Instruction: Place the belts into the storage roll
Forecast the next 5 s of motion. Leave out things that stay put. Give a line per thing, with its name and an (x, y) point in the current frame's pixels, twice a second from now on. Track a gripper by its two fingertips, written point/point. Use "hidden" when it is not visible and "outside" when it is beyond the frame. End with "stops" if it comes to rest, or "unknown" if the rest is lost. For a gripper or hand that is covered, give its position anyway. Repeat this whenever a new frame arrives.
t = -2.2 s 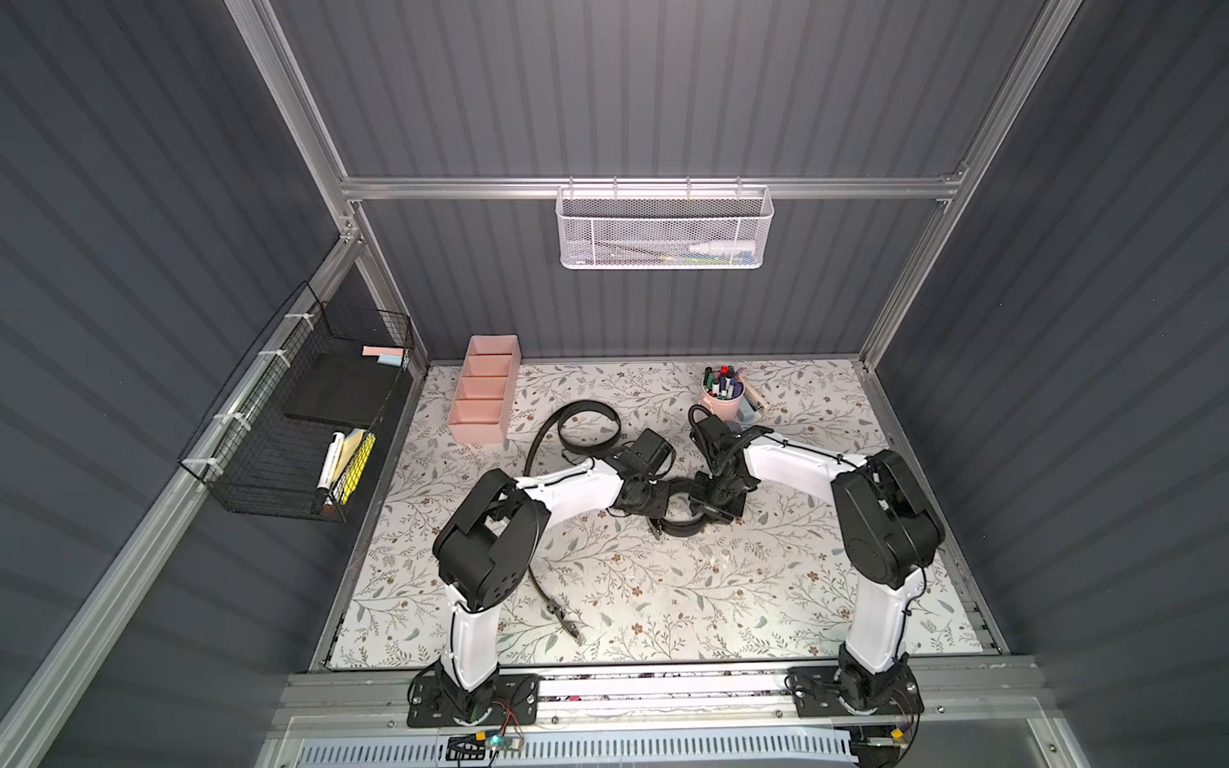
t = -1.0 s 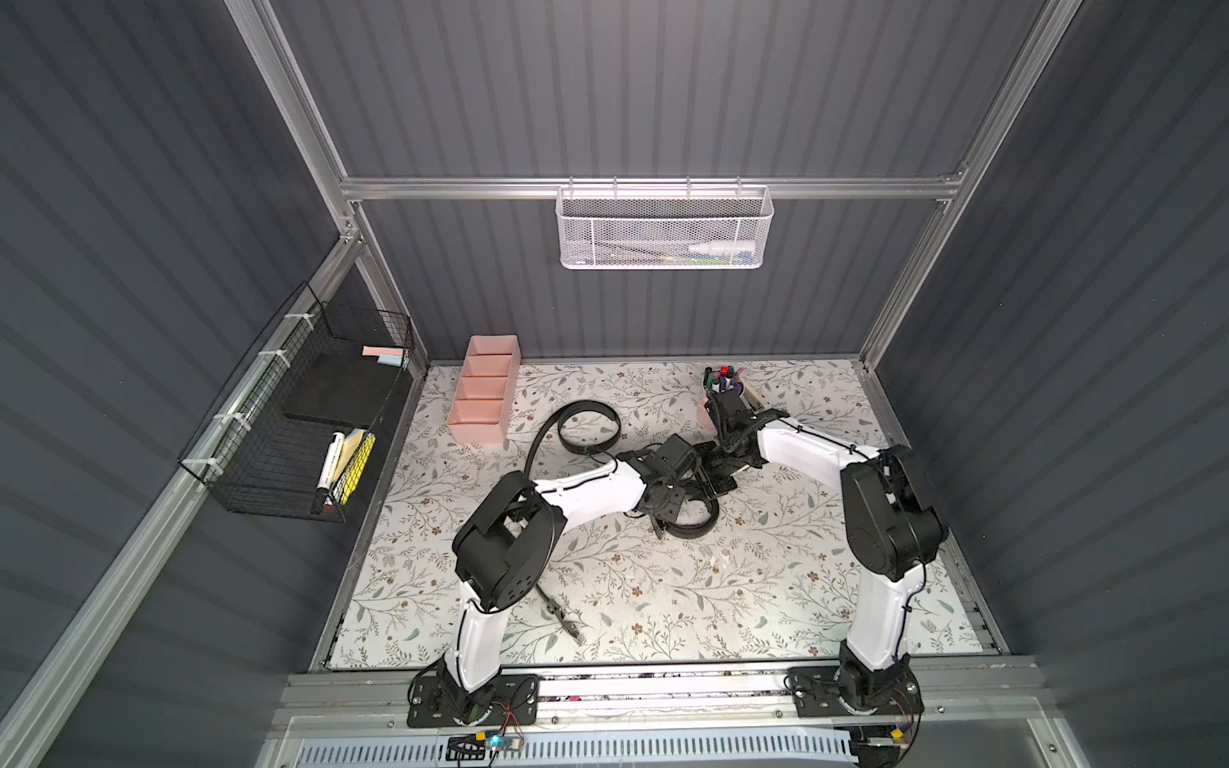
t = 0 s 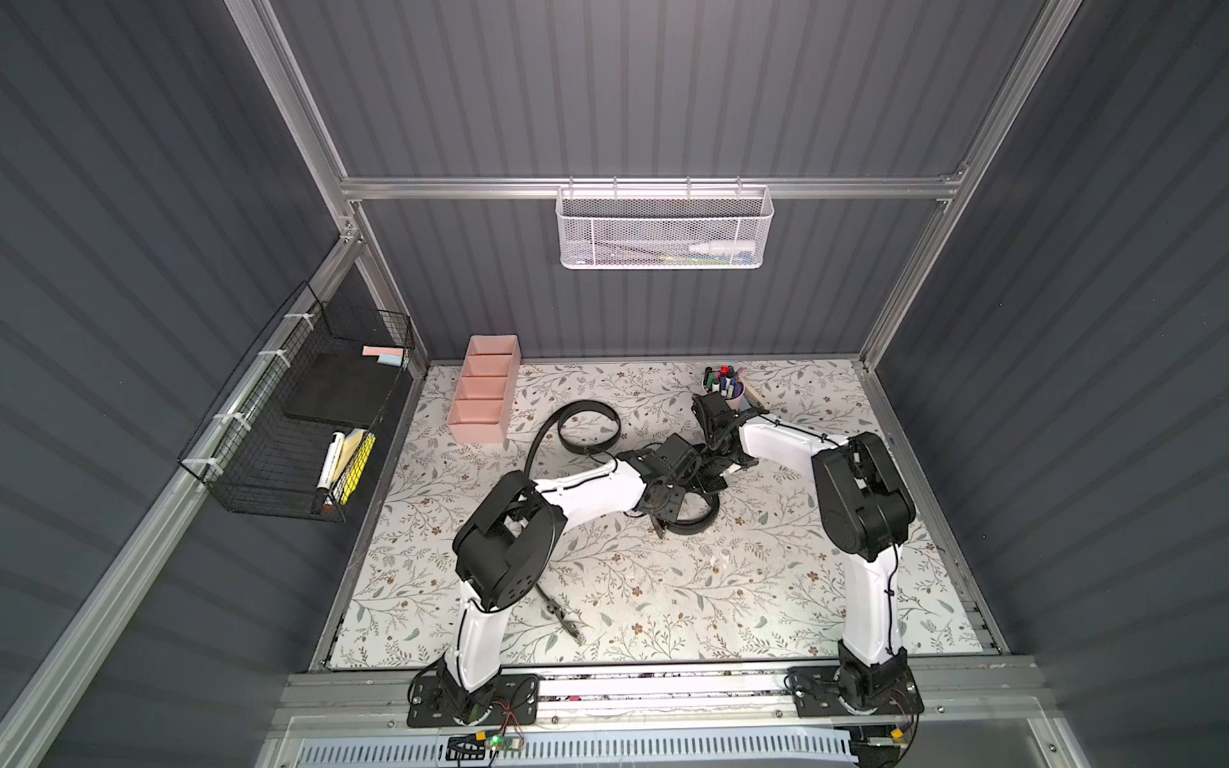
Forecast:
coiled black belt: (686, 507) (694, 481) (694, 458) (688, 449) (699, 443) (707, 440) (707, 440) (715, 440) (731, 430) (697, 398) (662, 386)
long black belt: (563, 482) (563, 482) (563, 482) (563, 482) (563, 482) (563, 482) (563, 482) (571, 484) (622, 490) (636, 497) (639, 499)
pink divided storage tray: (484, 390) (484, 390) (484, 390) (482, 390) (481, 390) (480, 390) (482, 390) (509, 411) (564, 420) (580, 420) (584, 420)
robot's left gripper: (655, 502)/(668, 506) (641, 487)/(680, 499) (566, 451)/(612, 449) (509, 426)/(554, 421) (502, 420)/(544, 417) (500, 418)/(542, 415) (496, 420)/(537, 420) (537, 442)/(576, 437) (612, 452)/(647, 438) (629, 438)/(666, 423) (578, 440)/(624, 430)
robot's right gripper: (676, 487)/(679, 493) (676, 467)/(680, 473) (677, 432)/(683, 437) (669, 435)/(674, 439) (681, 428)/(686, 430) (688, 427)/(693, 429) (687, 426)/(692, 429) (694, 427)/(699, 430) (714, 415)/(720, 418) (687, 392)/(693, 392) (639, 379)/(645, 377)

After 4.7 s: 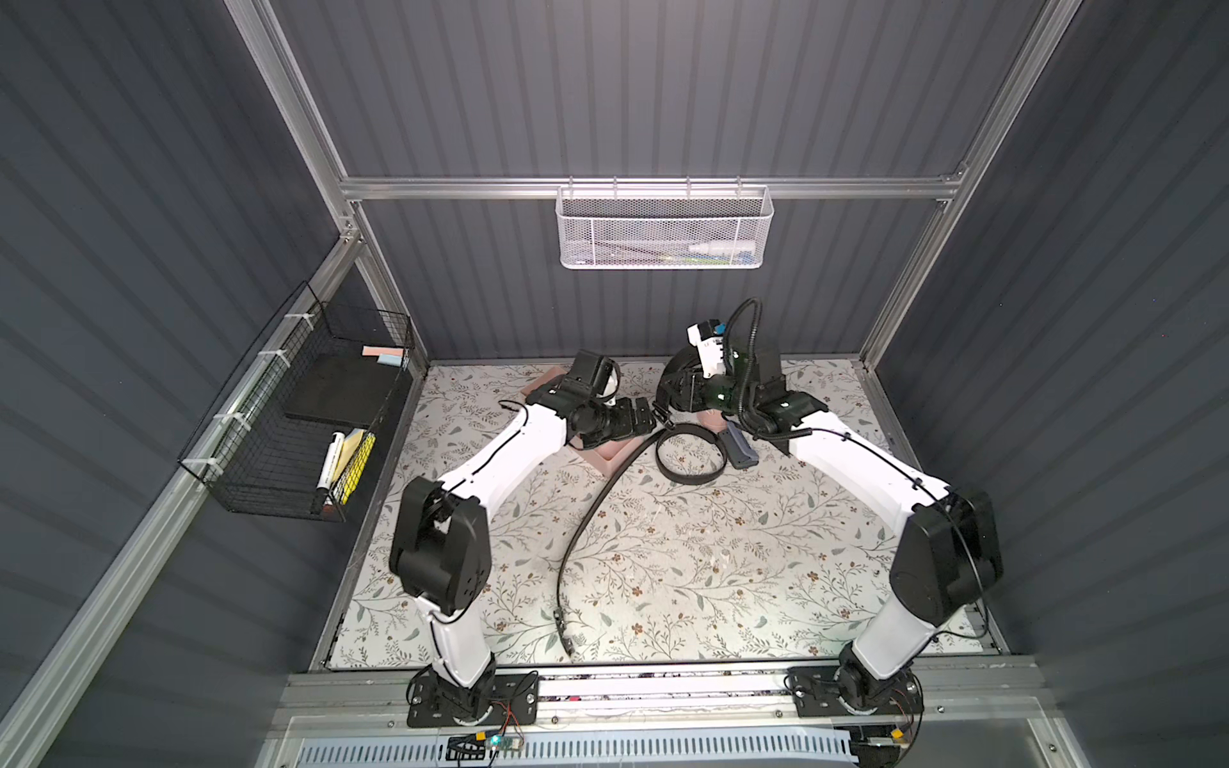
coiled black belt: (680, 384) (651, 387) (620, 409) (621, 421) (616, 435) (613, 441) (613, 442) (613, 441) (613, 440) (616, 432) (618, 430)
robot's left gripper: (615, 436)/(655, 423) (553, 461)/(600, 450) (528, 480)/(576, 470) (524, 487)/(573, 479) (520, 496)/(569, 489) (517, 500)/(566, 492) (516, 501)/(565, 494) (516, 501)/(565, 494) (516, 506)/(564, 500) (533, 526)/(576, 517) (562, 507)/(600, 496)
robot's right gripper: (661, 381)/(667, 380) (631, 381)/(636, 377) (603, 405)/(608, 400) (612, 412)/(617, 408) (601, 437)/(605, 432) (596, 442)/(601, 437) (593, 445)/(598, 442) (592, 447)/(601, 442) (589, 449)/(621, 436) (639, 412)/(680, 405) (684, 447)/(723, 444)

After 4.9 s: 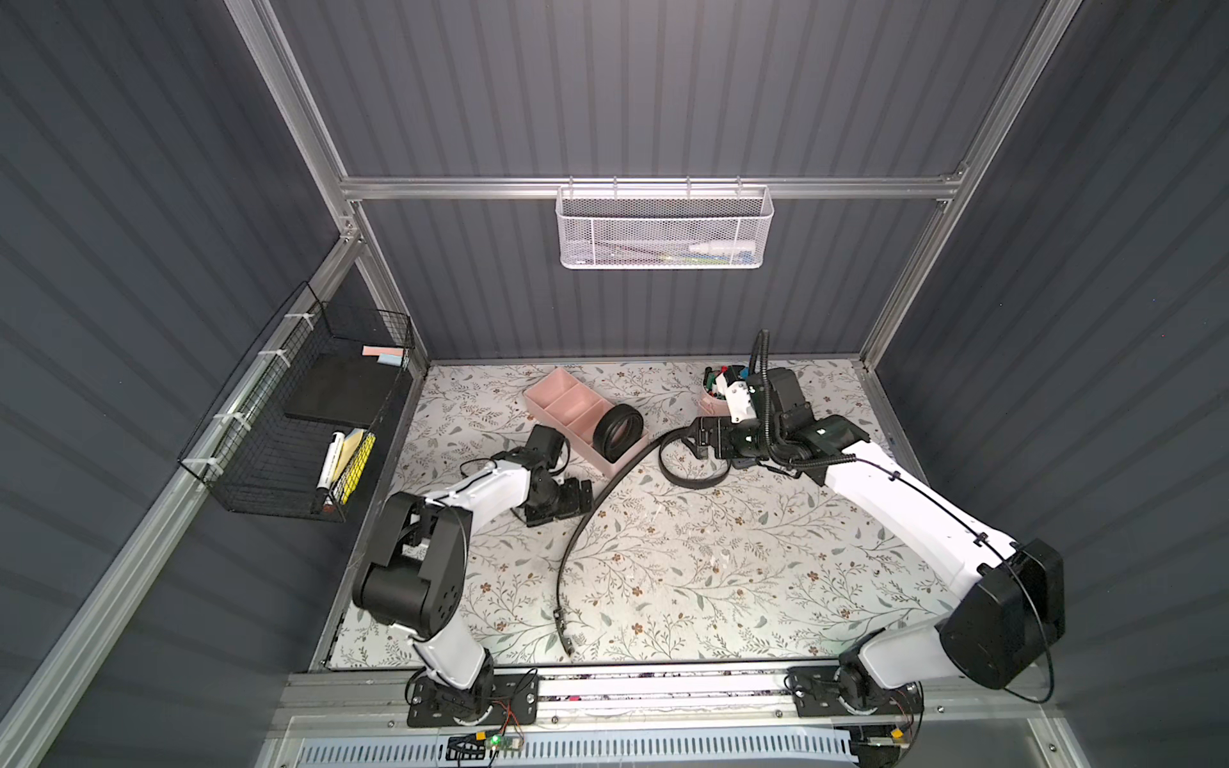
coiled black belt: (616, 432) (626, 420) (631, 412) stops
long black belt: (639, 499) (639, 499) (641, 501) (644, 507) (644, 516) (634, 522) (634, 522) (634, 522) (629, 523) (620, 524) (645, 529)
robot's left gripper: (555, 518)/(594, 507) (592, 472)/(627, 462) (607, 465)/(640, 456) (578, 509)/(616, 504) (576, 526)/(596, 525) (568, 536)/(593, 535) (562, 542)/(587, 543) (560, 543)/(585, 544) (564, 544)/(566, 544) (544, 539)/(546, 539) (582, 549)/(584, 548)
robot's right gripper: (683, 436)/(723, 434) (678, 503)/(707, 489) (682, 494)/(709, 471) (680, 495)/(700, 479) (671, 504)/(675, 504) (629, 456)/(655, 462) (703, 507)/(701, 478) (713, 521)/(703, 492) (705, 526)/(699, 505) (704, 527)/(702, 516) (639, 539)/(646, 529)

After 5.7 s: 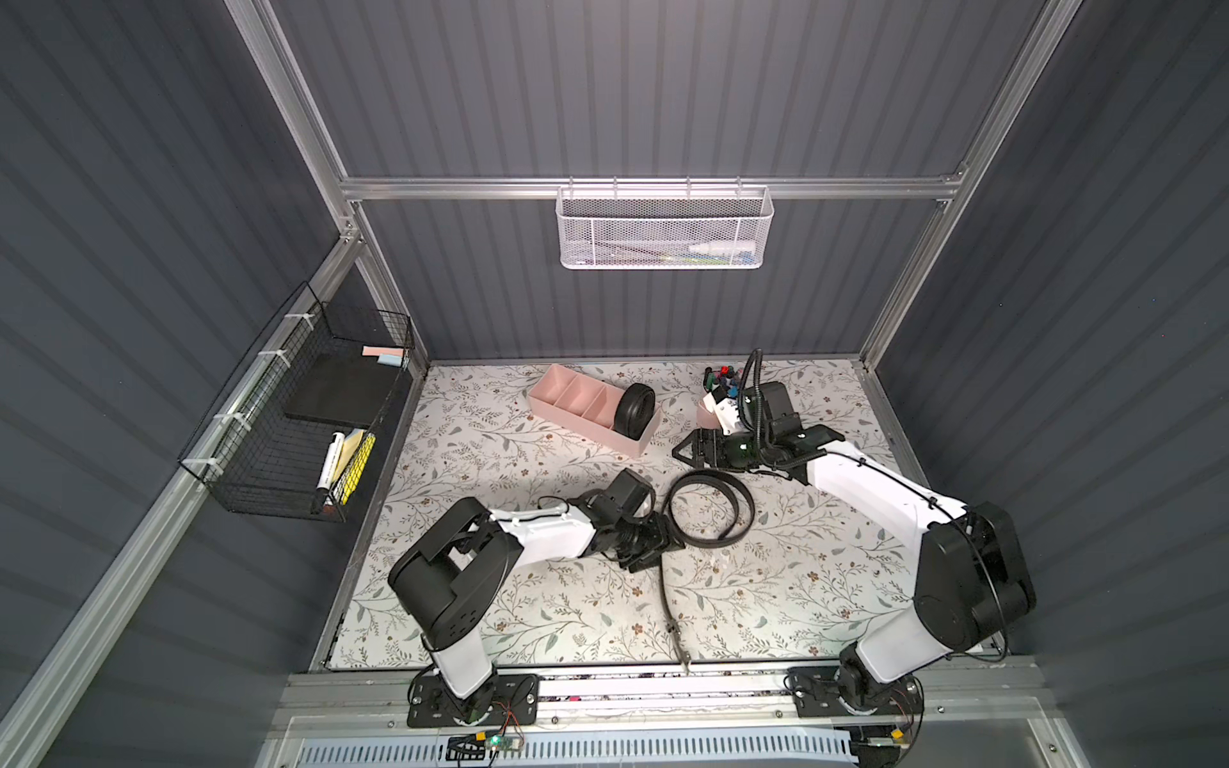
long black belt: (697, 540) (709, 540) (722, 540) (695, 551) (672, 556) (664, 543) (660, 532) (662, 531) (658, 524) stops
robot's left gripper: (660, 562)/(683, 546) (672, 540)/(702, 527) (688, 479)/(719, 484) (683, 496)/(686, 497) (630, 518)/(633, 519) (615, 527)/(618, 529) (607, 535)/(620, 538) (606, 535)/(619, 538) (594, 517)/(605, 520) (590, 507)/(594, 508) (599, 533)/(603, 536)
robot's right gripper: (674, 453)/(699, 456) (715, 471)/(746, 483) (742, 495)/(776, 513) (731, 507)/(763, 524) (618, 619)/(645, 614) (660, 572)/(691, 578) (693, 528)/(727, 550) (707, 535)/(732, 553) (746, 538)/(752, 542) (773, 530)/(780, 533) (701, 463)/(707, 463)

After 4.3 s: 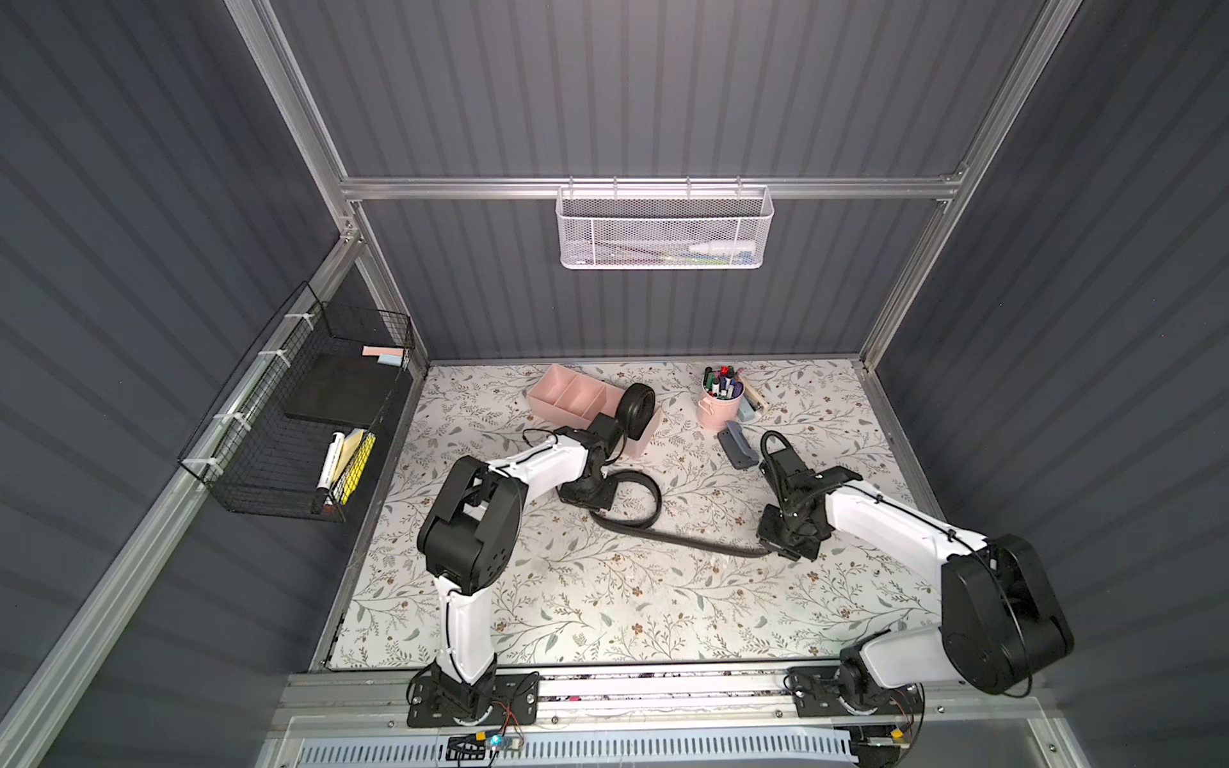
long black belt: (653, 516) (652, 522) (643, 532) (641, 537) (640, 540) (641, 538) (643, 532) (645, 520) (651, 509) (661, 503) (664, 503)
robot's left gripper: (589, 506)/(594, 507) (597, 521)/(600, 523) (599, 535)/(603, 537) (598, 534)/(603, 538) (593, 533)/(600, 538) (597, 532)/(600, 534) (597, 532)/(600, 535) (579, 514)/(586, 520) (580, 505)/(588, 511) (577, 500)/(585, 505) (581, 499)/(584, 501)
robot's right gripper: (772, 548)/(779, 551) (748, 479)/(755, 480) (671, 478)/(684, 476) (664, 523)/(682, 523) (683, 540)/(687, 540) (679, 513)/(707, 515) (680, 521)/(701, 523) (715, 533)/(716, 533) (750, 528)/(751, 528) (765, 525)/(766, 525) (770, 522)/(771, 522)

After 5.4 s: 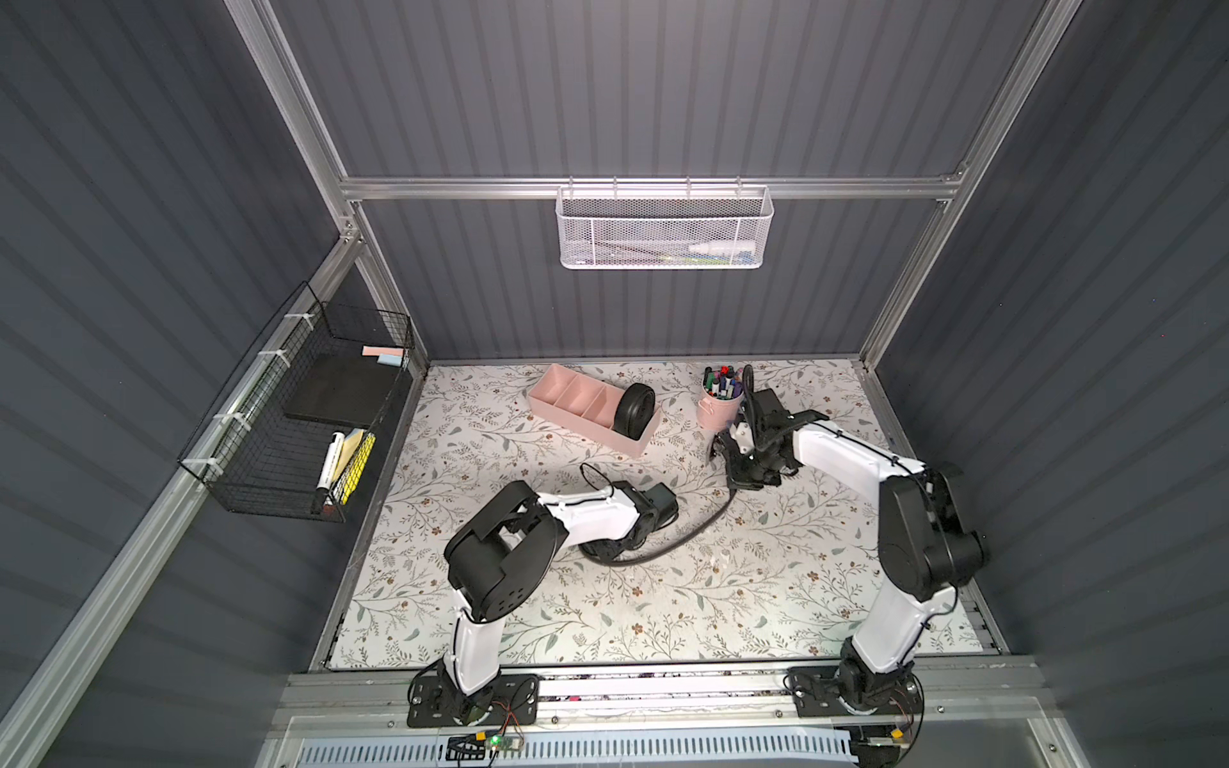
long black belt: (647, 528) (643, 545) (647, 549) (651, 556) (649, 558) (638, 562) (626, 578) (641, 582) (647, 571) (654, 552) (658, 545)
robot's left gripper: (582, 532)/(584, 536) (603, 554)/(605, 558) (614, 557)/(616, 561) (624, 567)/(627, 570) (628, 572)/(631, 575) (597, 542)/(623, 555) (510, 507)/(547, 513) (556, 520)/(591, 531) (582, 552)/(607, 565) (601, 555)/(603, 556) (601, 549)/(602, 550)
robot's right gripper: (728, 485)/(729, 485) (680, 478)/(700, 485) (698, 570)/(724, 587) (665, 565)/(691, 579) (678, 564)/(684, 566) (682, 569)/(688, 568) (603, 573)/(608, 569) (670, 560)/(675, 557) (678, 552)/(682, 549) (690, 532)/(695, 530) (694, 526)/(702, 525)

